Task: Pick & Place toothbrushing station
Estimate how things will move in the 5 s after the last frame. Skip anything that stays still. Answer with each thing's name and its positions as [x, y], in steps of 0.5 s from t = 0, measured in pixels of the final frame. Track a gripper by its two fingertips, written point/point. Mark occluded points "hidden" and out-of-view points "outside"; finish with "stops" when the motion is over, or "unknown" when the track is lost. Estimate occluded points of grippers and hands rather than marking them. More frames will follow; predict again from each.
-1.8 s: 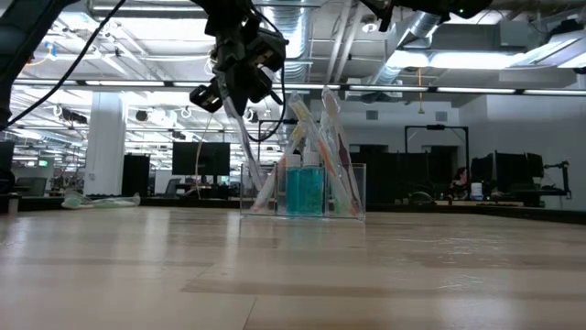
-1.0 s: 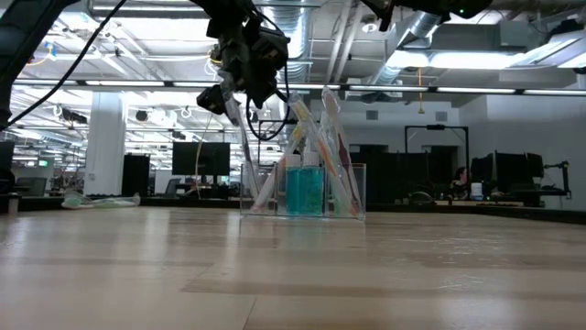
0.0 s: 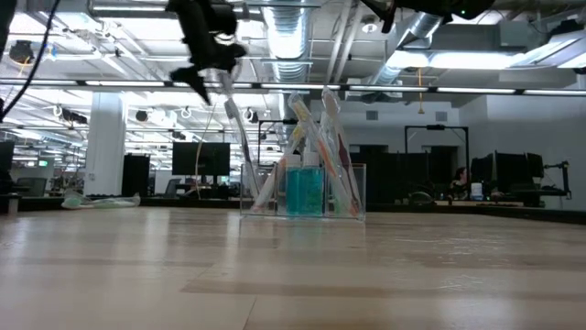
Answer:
wrapped green toothbrush: [100, 202] [100, 202] [100, 202] [100, 202] [100, 202] [100, 202] [97, 202] [92, 204] [132, 179] [175, 129] [221, 62]
robot's left gripper: [211, 106]/[229, 99] [124, 141]/[144, 141] [75, 170]/[98, 172] [82, 176]/[102, 180] [75, 191]/[94, 196] [75, 196]/[92, 201] [70, 204]/[78, 206] [75, 209]/[75, 209] [124, 157]/[124, 157] [174, 89]/[174, 89] [206, 28]/[206, 28]

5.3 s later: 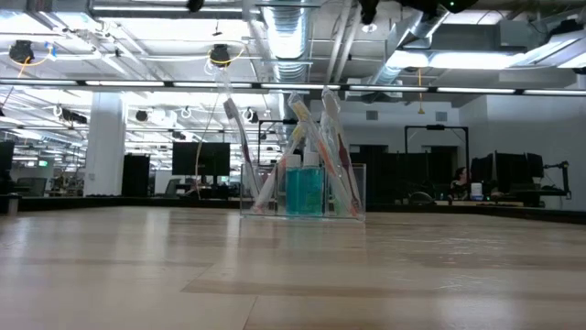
wrapped green toothbrush: [258, 33] [280, 20] [274, 40] [267, 65] [255, 106] [249, 129] [259, 143] [263, 151] stops
robot's left gripper: outside outside [281, 7]/[281, 7] [266, 24]/[266, 24] [253, 58]/[253, 58] [241, 82]/[241, 82] [266, 83]/[266, 83] [273, 100]/[273, 100] [270, 116]/[270, 116] [276, 92]/[284, 79] [272, 84]/[287, 55]

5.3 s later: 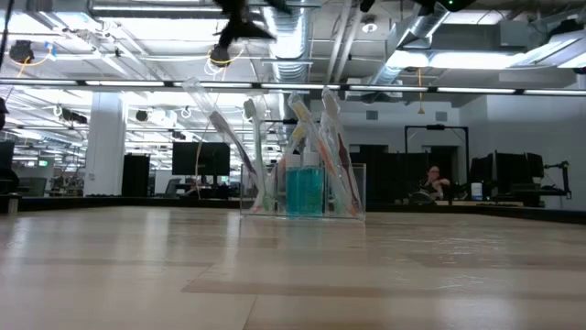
robot's left gripper: [278, 41]/[290, 17] outside outside outside outside outside [146, 5]/outside [159, 42]/[146, 17] [163, 56]/[153, 32] [174, 89]/[169, 68] [167, 52]/[158, 28]
robot's right gripper: outside outside outside outside outside outside/[466, 6] [475, 4]/[454, 39] [468, 67]/[450, 100] [467, 80]/[449, 110] [470, 76]/[451, 109] [482, 79]/[458, 115]

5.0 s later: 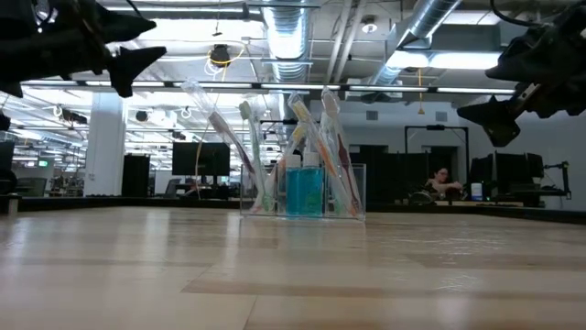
robot's left gripper: [167, 52]/[158, 28] outside outside outside outside outside outside outside [161, 13]/outside [166, 24]/outside [166, 24]/outside
robot's right gripper: [482, 79]/[458, 115] [491, 89]/[463, 124] [491, 96]/[464, 130] [503, 44]/[468, 86] [504, 29]/[467, 72] stops

